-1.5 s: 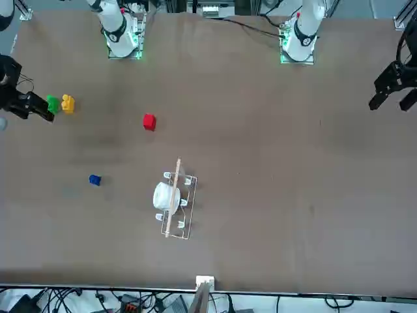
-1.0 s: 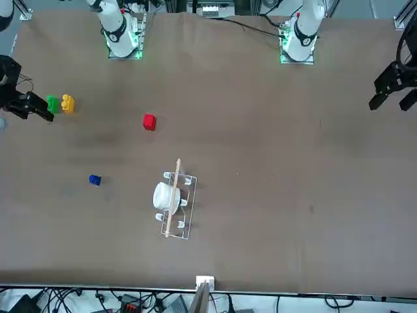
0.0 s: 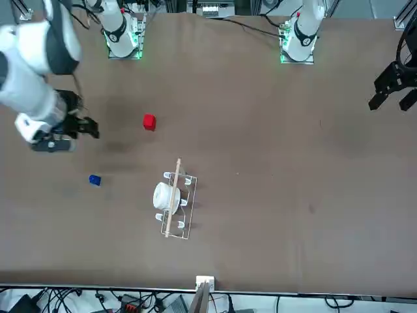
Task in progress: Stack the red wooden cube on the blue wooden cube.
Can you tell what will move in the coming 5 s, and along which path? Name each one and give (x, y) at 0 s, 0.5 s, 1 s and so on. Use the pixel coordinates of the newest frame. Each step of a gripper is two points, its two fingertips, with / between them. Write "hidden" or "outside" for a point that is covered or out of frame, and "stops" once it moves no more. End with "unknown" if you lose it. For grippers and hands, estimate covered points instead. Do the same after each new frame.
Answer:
red wooden cube: (149, 122) (149, 122) (149, 122) (149, 122) (149, 122) (149, 122) (149, 122) (149, 122) (149, 125) (135, 133) (108, 146)
left gripper: (98, 137)/(76, 138) (119, 133)/(99, 133) (140, 128)/(122, 128) (151, 125)/(135, 124) (154, 124)/(138, 123) (156, 123)/(141, 123) (156, 123)/(142, 122) (156, 125)/(143, 123) (155, 127)/(142, 126) (142, 136)/(128, 134) (116, 148)/(100, 147)

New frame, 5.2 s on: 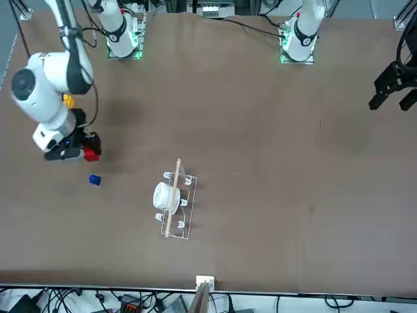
red wooden cube: (91, 153) (83, 165) (80, 173) (82, 175) (83, 177) (85, 177) stops
left gripper: (100, 154)/(83, 153) (93, 167)/(77, 166) (90, 175)/(75, 173) (91, 178)/(77, 174) (92, 180)/(79, 175) (93, 180)/(81, 175) stops

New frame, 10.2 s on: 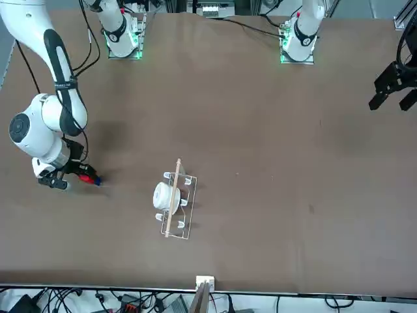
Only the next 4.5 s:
left gripper: (97, 179)/(83, 174) (98, 179)/(82, 174) (97, 178)/(80, 175) (89, 175)/(71, 173) (69, 149)/(47, 148) (53, 123)/(27, 123) (54, 117)/(27, 116) (57, 116)/(31, 115) (60, 115)/(33, 113) (61, 115)/(35, 113)

